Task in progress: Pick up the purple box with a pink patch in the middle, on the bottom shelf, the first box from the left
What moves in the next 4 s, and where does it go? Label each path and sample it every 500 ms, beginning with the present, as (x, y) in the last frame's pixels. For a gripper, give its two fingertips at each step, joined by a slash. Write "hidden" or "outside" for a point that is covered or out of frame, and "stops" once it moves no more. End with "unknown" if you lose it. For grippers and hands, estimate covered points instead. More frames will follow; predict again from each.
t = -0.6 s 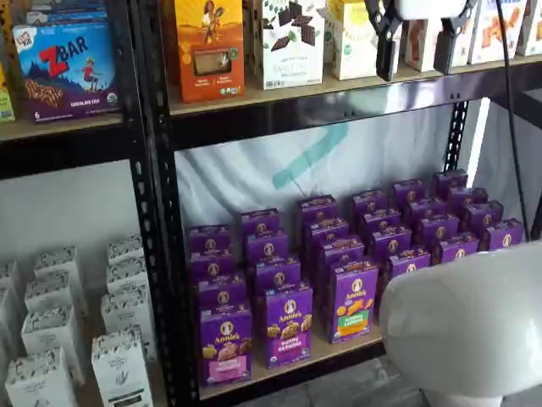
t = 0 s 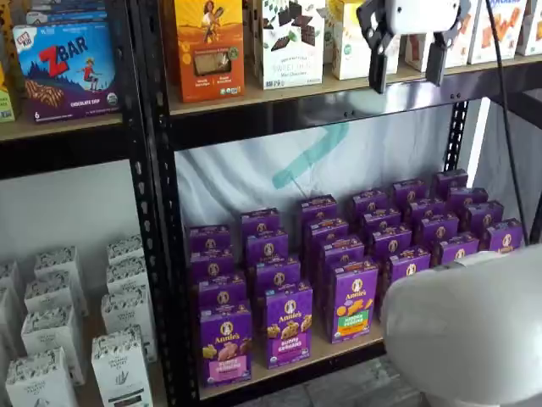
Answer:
robot gripper: (379, 92)/(435, 86) (356, 139)/(408, 132) (332, 185)/(381, 178) (309, 231)/(356, 224) (292, 271)/(337, 264) (279, 299)/(323, 292) (268, 312)/(311, 304) (260, 316)/(301, 308) (252, 321)/(291, 312)

